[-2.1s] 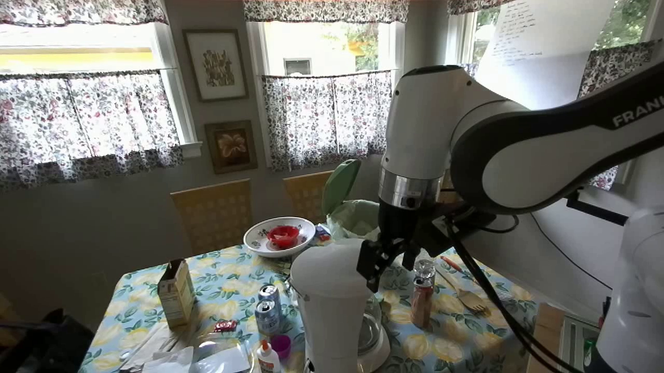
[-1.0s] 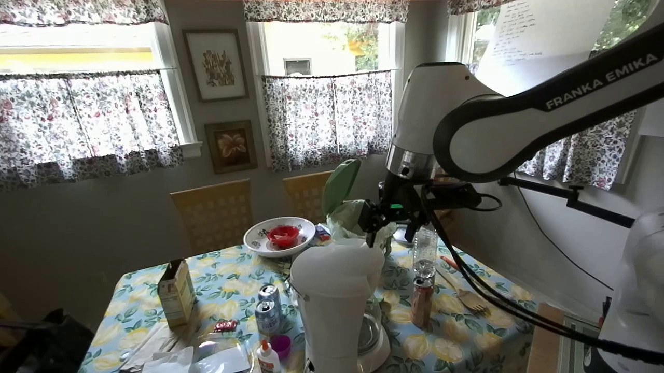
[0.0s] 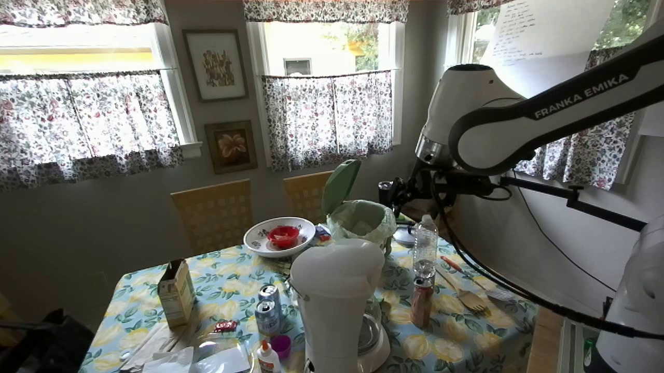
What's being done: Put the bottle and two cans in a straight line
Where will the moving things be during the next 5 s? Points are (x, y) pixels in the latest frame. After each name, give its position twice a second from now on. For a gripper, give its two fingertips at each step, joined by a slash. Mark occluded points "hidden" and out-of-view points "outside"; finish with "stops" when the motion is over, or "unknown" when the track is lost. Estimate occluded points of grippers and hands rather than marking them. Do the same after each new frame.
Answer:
clear plastic bottle: (425, 246) (425, 246) (425, 246) (425, 246) (425, 246) (425, 246) (423, 245) (421, 241) (423, 226) (437, 217) (438, 226)
gripper: (431, 216)/(397, 215) (437, 208)/(405, 207) (442, 206)/(411, 206) (441, 212)/(412, 215) (441, 214)/(414, 220) (433, 218)/(417, 222) (428, 218)/(419, 220) (427, 215)/(418, 217) (431, 200)/(422, 202) (448, 192)/(438, 192) (454, 192)/(445, 191)

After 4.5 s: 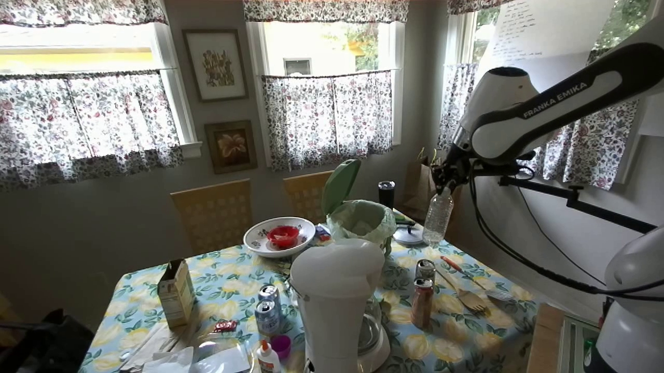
clear plastic bottle: (438, 217) (438, 226) (438, 236) (439, 248) (438, 256) (439, 263) (440, 269) stops
gripper: (448, 192)/(439, 192) (454, 193)/(445, 192) (450, 210)/(441, 209) (450, 226)/(441, 225) (448, 232)/(439, 231) (447, 239)/(438, 238) (449, 246)/(440, 245) (451, 247)/(442, 246) (455, 243)/(436, 241) (449, 235)/(423, 232) (435, 237)/(408, 233)

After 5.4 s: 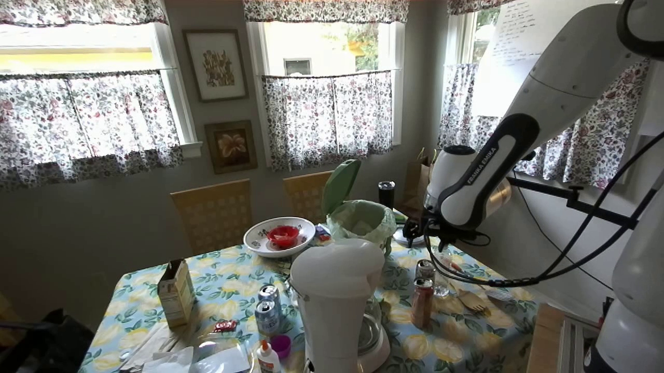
silver-green can: (423, 283) (423, 283) (423, 283) (423, 283) (424, 282) (425, 282) (425, 282) (425, 282) (421, 270) (416, 255) (419, 232)
gripper: (438, 249)/(410, 245) (442, 259)/(414, 256) (445, 265)/(417, 263) (445, 265)/(423, 266) (437, 263)/(428, 263) (441, 261)/(420, 261) (442, 259)/(415, 260) (439, 265)/(414, 267) (431, 265)/(414, 266) (425, 243)/(408, 243) (430, 214)/(412, 213)

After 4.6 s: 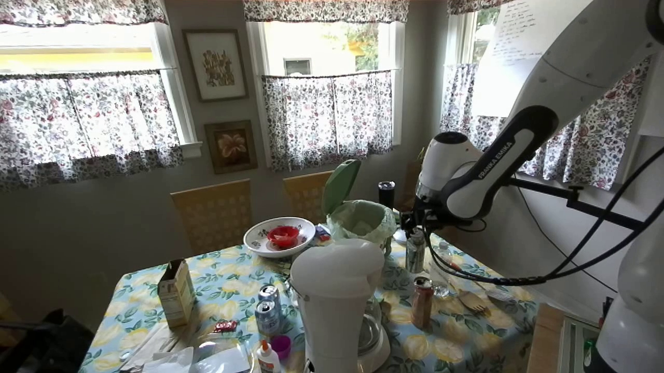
silver-green can: (415, 252) (420, 227) (430, 217) (435, 223) (441, 230) (442, 233) (442, 235) (441, 236) (440, 237) (437, 243) (436, 248)
gripper: (426, 237)/(408, 237) (432, 210)/(414, 209) (444, 202)/(426, 200) (450, 209)/(432, 204) (456, 218)/(438, 212) (460, 226)/(442, 219) (457, 226)/(440, 219) (454, 226)/(437, 220) (454, 227)/(438, 221) (450, 232)/(434, 226) (448, 235)/(432, 228)

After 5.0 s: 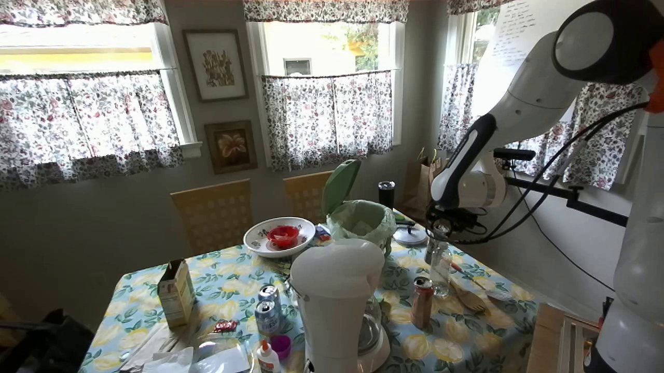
gripper: (448, 235)/(432, 228) (449, 238)/(433, 232) (445, 243)/(430, 237) (448, 244)/(427, 236) (447, 242)/(424, 233) (447, 237)/(423, 229) (445, 235)/(420, 229) (447, 236)/(421, 231) (455, 239)/(429, 237) (455, 242)/(433, 242) (450, 246)/(441, 246)

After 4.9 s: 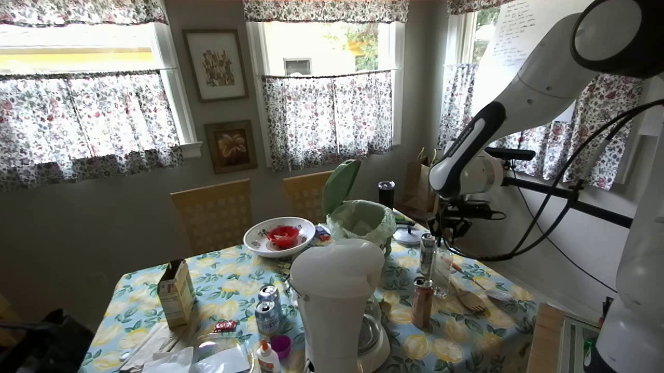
clear plastic bottle: (440, 270) (439, 270) (431, 270) (425, 273) stops
gripper: (451, 246)/(439, 245) (448, 246)/(439, 246) (438, 248)/(429, 248) (432, 251)/(423, 252) (431, 254)/(422, 254) (432, 255)/(423, 255) (436, 253)/(418, 254) (437, 239)/(411, 240) (442, 226)/(418, 225) (446, 229)/(422, 229) (441, 232)/(418, 233)

